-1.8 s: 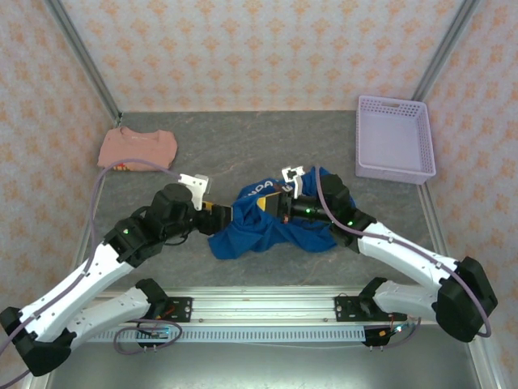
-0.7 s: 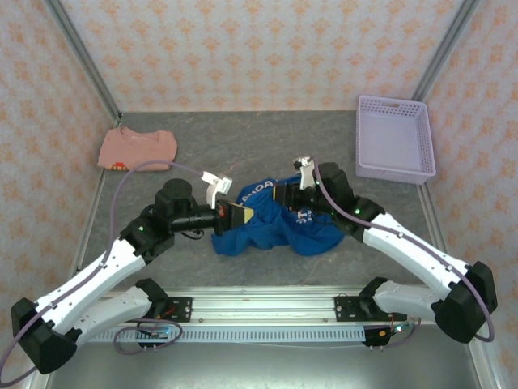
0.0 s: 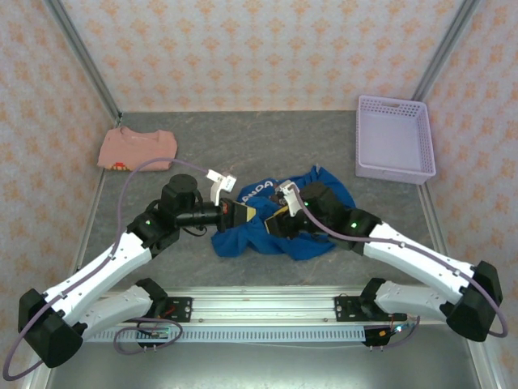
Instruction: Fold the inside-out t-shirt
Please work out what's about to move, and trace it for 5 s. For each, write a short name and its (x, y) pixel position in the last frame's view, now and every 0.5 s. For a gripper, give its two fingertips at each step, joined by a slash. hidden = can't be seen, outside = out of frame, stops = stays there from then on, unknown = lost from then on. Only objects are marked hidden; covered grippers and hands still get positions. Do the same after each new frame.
robot's left gripper: (254, 211)/(254, 211) (250, 209)/(250, 209) (242, 206)/(243, 206) (221, 207)/(234, 210) (251, 209)/(261, 217) (266, 209)/(266, 209) (259, 195)/(259, 195) (263, 201)/(263, 201) (236, 201)/(253, 206) (248, 206)/(265, 211) (257, 201)/(258, 201)
robot's right gripper: (267, 222)/(275, 215) (268, 215)/(268, 215) (277, 200)/(277, 200) (271, 202)/(271, 202) (269, 204)/(269, 204) (273, 203)/(273, 203) (276, 213)/(285, 206) (267, 208)/(268, 207) (282, 200)/(282, 200) (281, 199)/(282, 199) (286, 199)/(286, 199)

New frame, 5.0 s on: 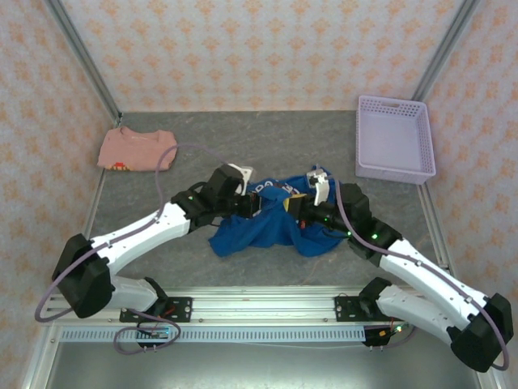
blue t-shirt: (281, 214) (281, 217) (281, 220) (281, 222) (276, 210) (269, 193) (263, 180) (262, 182) (262, 183) (261, 186) (261, 190)
robot's left gripper: (258, 201)/(258, 202) (238, 199)/(238, 199) (224, 235)/(233, 235) (221, 198)/(240, 195) (237, 199)/(240, 198) (227, 136)/(227, 136) (218, 223)/(234, 225) (221, 202)/(240, 200) (234, 206)/(234, 206) (224, 228)/(224, 228) (225, 234)/(225, 234)
robot's right gripper: (285, 199)/(285, 199) (290, 205)/(290, 205) (282, 243)/(289, 239) (290, 180)/(308, 179) (300, 178)/(304, 178) (324, 122)/(325, 122) (328, 207)/(342, 209) (267, 200)/(281, 199) (285, 202)/(285, 202) (301, 232)/(309, 231) (266, 224)/(279, 217)

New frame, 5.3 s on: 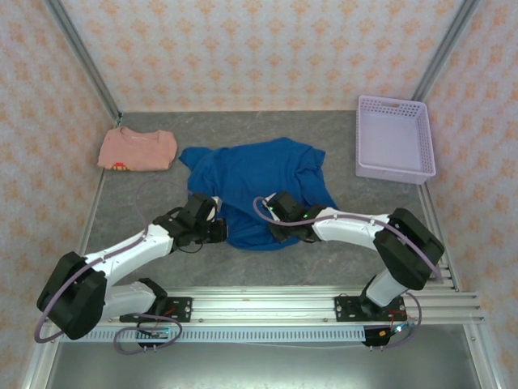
blue t-shirt: (261, 190) (260, 192) (259, 193) (259, 193) (265, 194) (271, 201) (267, 203) stops
robot's left gripper: (225, 232)/(225, 232) (220, 228)/(220, 228) (228, 217)/(243, 221) (252, 207)/(261, 211) (264, 200)/(264, 200) (259, 209)/(259, 209) (226, 194)/(236, 196) (236, 208)/(245, 211) (258, 230)/(258, 230) (250, 219)/(259, 225) (253, 207)/(261, 210)
robot's right gripper: (275, 227)/(278, 225) (271, 205)/(271, 205) (272, 214)/(272, 214) (274, 215)/(274, 215) (293, 197)/(295, 196) (272, 218)/(287, 205) (261, 207)/(262, 207) (258, 204)/(258, 204) (268, 191)/(268, 191) (270, 193)/(270, 193) (269, 198)/(269, 197)

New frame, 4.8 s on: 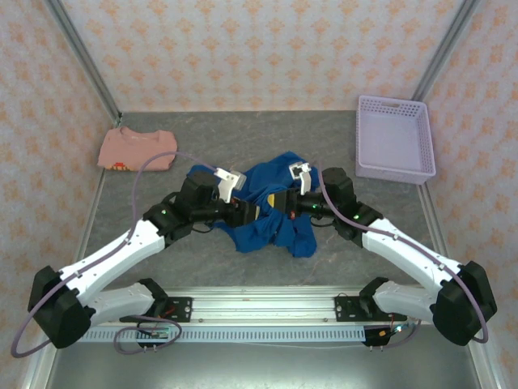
robot's left gripper: (250, 206)/(259, 210) (261, 208)/(261, 208) (252, 205)/(252, 205) (235, 200)/(244, 204) (258, 209)/(262, 212) (261, 205)/(266, 208) (263, 205)/(267, 207) (261, 204)/(261, 204) (259, 184)/(259, 184) (252, 190)/(260, 192) (256, 215)/(271, 219)
robot's right gripper: (269, 198)/(269, 197) (273, 197)/(273, 197) (271, 201)/(271, 201) (268, 198)/(268, 198) (268, 198)/(268, 198) (268, 199)/(268, 198) (268, 199)/(268, 199) (271, 193)/(275, 193) (268, 207)/(280, 198) (274, 210)/(274, 210) (294, 230)/(294, 230)

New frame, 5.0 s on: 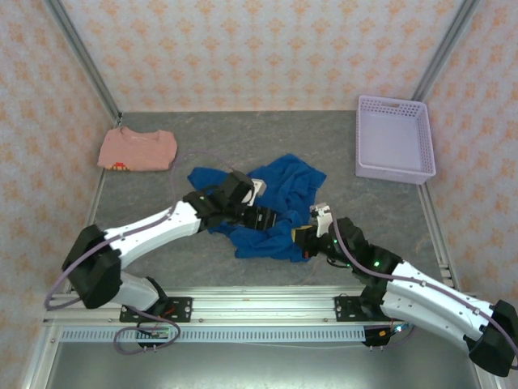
robot's left gripper: (256, 215)/(271, 219) (278, 221)/(279, 221) (253, 203)/(253, 203) (244, 204)/(244, 204) (235, 215)/(235, 215) (228, 212)/(230, 213) (212, 210)/(231, 215) (225, 216)/(240, 220) (252, 208)/(252, 208) (255, 220)/(255, 220) (255, 222)/(255, 222)
robot's right gripper: (294, 230)/(294, 230) (298, 230)/(302, 229) (288, 215)/(301, 207) (273, 229)/(285, 221) (268, 232)/(280, 223) (256, 221)/(257, 221) (251, 209)/(251, 209) (251, 205)/(251, 204) (273, 197)/(273, 197) (280, 208)/(290, 202) (273, 222)/(282, 214)

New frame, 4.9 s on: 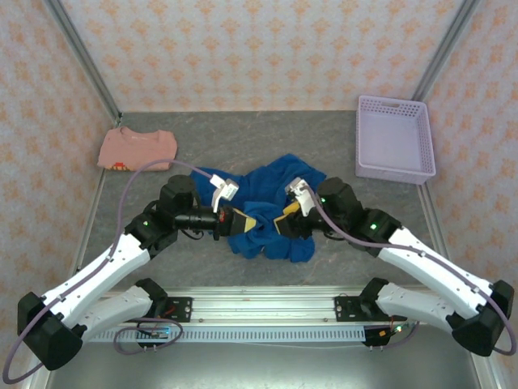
robot's left gripper: (255, 222)/(255, 222) (254, 223)/(254, 223) (231, 206)/(240, 208) (240, 211)/(247, 215) (256, 203)/(265, 208) (254, 209)/(254, 209) (253, 214)/(253, 214) (250, 205)/(250, 205) (224, 205)/(230, 206) (234, 206)/(246, 209) (239, 197)/(239, 197)
robot's right gripper: (276, 221)/(285, 212) (273, 215)/(273, 215) (269, 206)/(269, 206) (262, 200)/(262, 200) (264, 202)/(264, 202) (275, 202)/(275, 202) (273, 197)/(277, 195) (263, 211)/(268, 209) (264, 198)/(264, 198) (262, 198)/(262, 198) (271, 201)/(271, 201)

